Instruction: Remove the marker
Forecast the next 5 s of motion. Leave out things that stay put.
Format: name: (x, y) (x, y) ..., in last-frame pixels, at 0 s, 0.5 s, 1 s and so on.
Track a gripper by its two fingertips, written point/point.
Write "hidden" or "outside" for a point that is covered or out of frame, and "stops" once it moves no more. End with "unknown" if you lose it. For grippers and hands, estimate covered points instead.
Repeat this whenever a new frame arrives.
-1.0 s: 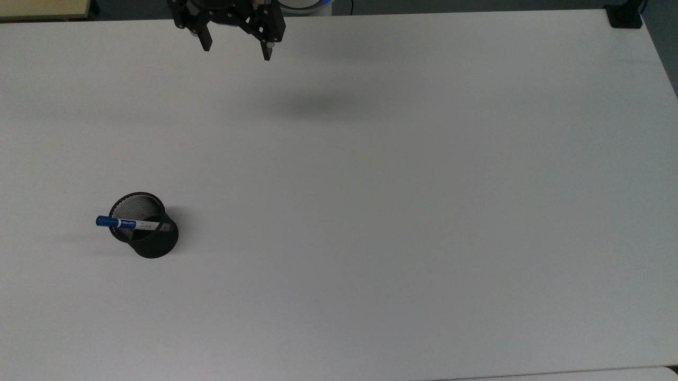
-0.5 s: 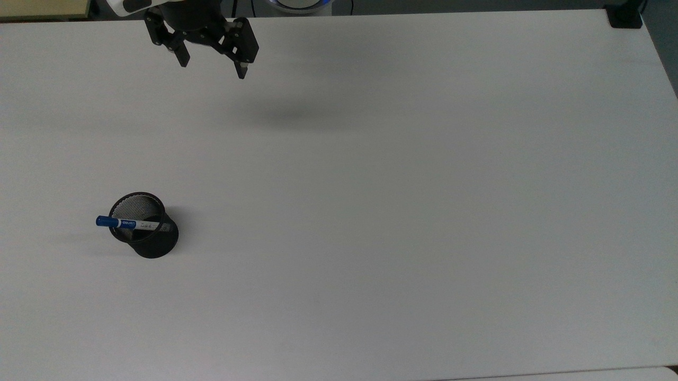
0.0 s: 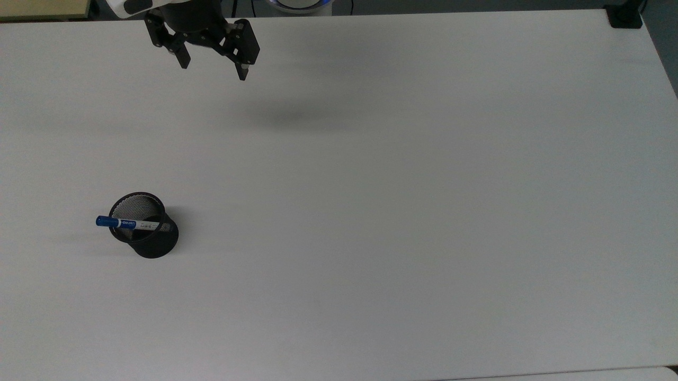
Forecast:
blue-capped white marker: (133, 224) (133, 224) (133, 224) (133, 224) (133, 224) (133, 224) (133, 224) (131, 223) (124, 217) (115, 215) (74, 202)
black mesh pen cup: (144, 225) (144, 225) (144, 225) (144, 225) (144, 225) (144, 225) (144, 226) (142, 225) (134, 217) stops
gripper: (188, 65)/(241, 75) (187, 69)/(241, 79) (150, 81)/(204, 96) (82, 132)/(116, 159) (73, 188)/(94, 210) (81, 200)/(100, 219) (85, 203)/(104, 222) (89, 209)/(102, 222) (92, 215)/(99, 221) (86, 216)/(92, 222) (38, 202)/(44, 208)

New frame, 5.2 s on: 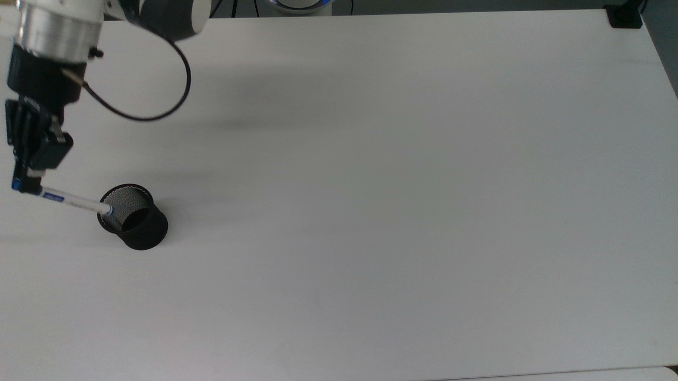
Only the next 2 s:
blue-capped white marker: (61, 198) (198, 162) (290, 160) (307, 171) (307, 173)
gripper: (23, 186)/(28, 192) (174, 180)/(182, 184) (285, 186)/(295, 188) (294, 195)/(318, 197) (274, 182)/(318, 189)

